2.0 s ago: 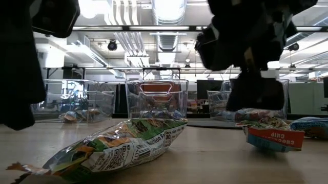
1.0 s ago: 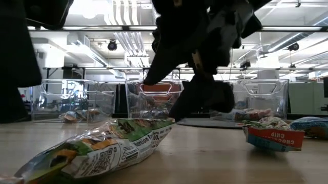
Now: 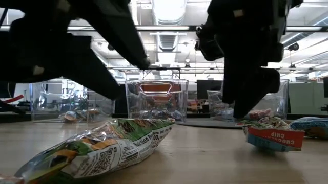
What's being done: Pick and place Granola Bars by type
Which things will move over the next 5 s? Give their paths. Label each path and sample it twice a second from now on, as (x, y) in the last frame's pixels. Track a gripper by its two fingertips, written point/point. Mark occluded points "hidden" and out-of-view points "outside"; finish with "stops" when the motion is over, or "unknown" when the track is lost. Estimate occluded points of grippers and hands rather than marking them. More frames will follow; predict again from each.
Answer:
green granola bar: (95, 150) (82, 146) (69, 141) (60, 134) (66, 118) (72, 102) (79, 100) (83, 112) stops
robot's left gripper: (123, 85)/(142, 63) (106, 119)/(125, 111) (66, 152)/(82, 150) (71, 115)/(73, 115) (95, 29)/(97, 28) (87, 80)/(89, 79) (82, 90)/(88, 89) (112, 50)/(117, 44) (137, 65)/(146, 56) (194, 83)/(210, 76) (220, 100)/(241, 94)
robot's right gripper: (228, 102)/(237, 116) (228, 94)/(236, 110) (229, 95)/(236, 110) (208, 61)/(215, 77) (205, 12)/(212, 30) (201, 33)/(210, 46) (197, 47)/(207, 57) (220, 62)/(230, 72) (273, 69)/(281, 80) outside outside

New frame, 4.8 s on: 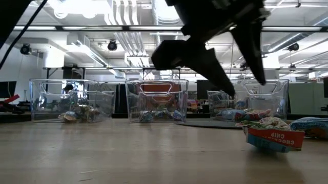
red and blue chocolate chip bar: (272, 135) (272, 135) (272, 135) (272, 135) (272, 135) (272, 135) (264, 134) (255, 132) (251, 113) (248, 89) (244, 77)
robot's left gripper: (230, 88)/(250, 80) (190, 77)/(209, 71) (191, 66)/(212, 55) (203, 33)/(228, 15) (196, 56)/(217, 41) (140, 51)/(150, 35) (115, 58)/(123, 45) (112, 63)/(120, 50) (110, 65)/(118, 53) stops
robot's right gripper: outside outside outside outside outside (327, 85)/(289, 88) (295, 121)/(259, 112) (292, 136)/(257, 129) (268, 134)/(259, 133) (224, 54)/(226, 56) (246, 79)/(249, 80)

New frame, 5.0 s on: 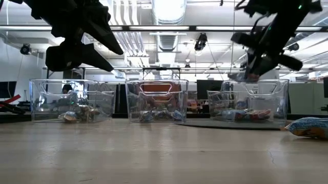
red and blue chocolate chip bar: (244, 77) (252, 108) stops
blue and yellow granola bar: (313, 128) (313, 128) (313, 128) (313, 128) (313, 128) (313, 128) (312, 127) (311, 126) (308, 120) (298, 94) (261, 58)
robot's left gripper: (113, 65)/(120, 53) (113, 65)/(120, 53) (116, 61)/(123, 48) (159, 43)/(162, 29) (244, 39)/(248, 24) (300, 63)/(308, 53) (309, 91)/(317, 86) (309, 96)/(317, 95) (288, 132)/(296, 135) (289, 127)/(295, 127) (238, 59)/(241, 58)
robot's right gripper: (246, 79)/(249, 80) (236, 74)/(245, 79) (256, 50)/(262, 63) outside outside outside outside outside outside outside outside

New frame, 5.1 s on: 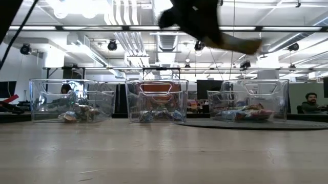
blue and yellow granola bar: (232, 43) (137, 42) (90, 68) (88, 92) (81, 108) (79, 111) stops
robot's left gripper: (215, 46)/(218, 45) (129, 40)/(131, 39) (82, 64)/(84, 63) (77, 82)/(81, 81) (87, 64)/(93, 62) (119, 18)/(122, 11) (124, 26)/(124, 16) (106, 21)/(105, 11) (99, 27)/(97, 17) (92, 35)/(89, 25) (87, 43)/(85, 34)
robot's right gripper: outside outside (321, 74)/outside (287, 70)/(299, 82) (285, 70)/(296, 82) (285, 57)/(295, 73) (255, 29)/(260, 51) (269, 8)/(266, 29) (272, 9)/(266, 30) (276, 1)/(267, 22) outside/(268, 20)

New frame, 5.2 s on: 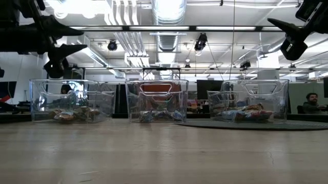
robot's left gripper: (86, 51)/(85, 42) (86, 54)/(85, 45) (84, 49)/(82, 40) (84, 53)/(82, 44) (83, 45)/(80, 41) (75, 44)/(68, 40) stops
robot's right gripper: outside/(268, 19) outside/(268, 19) outside/(268, 19) outside/(268, 19) outside/(268, 19) outside/(268, 19) outside/(268, 19) outside/(268, 19) outside/(268, 19) outside/(268, 19) outside/(273, 3)

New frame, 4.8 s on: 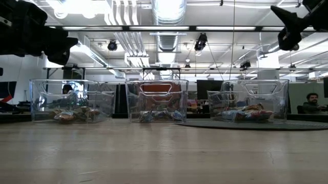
robot's right gripper: outside/(271, 8) (276, 10)/(263, 23) (287, 17)/(270, 29) (277, 29)/(264, 40) stops

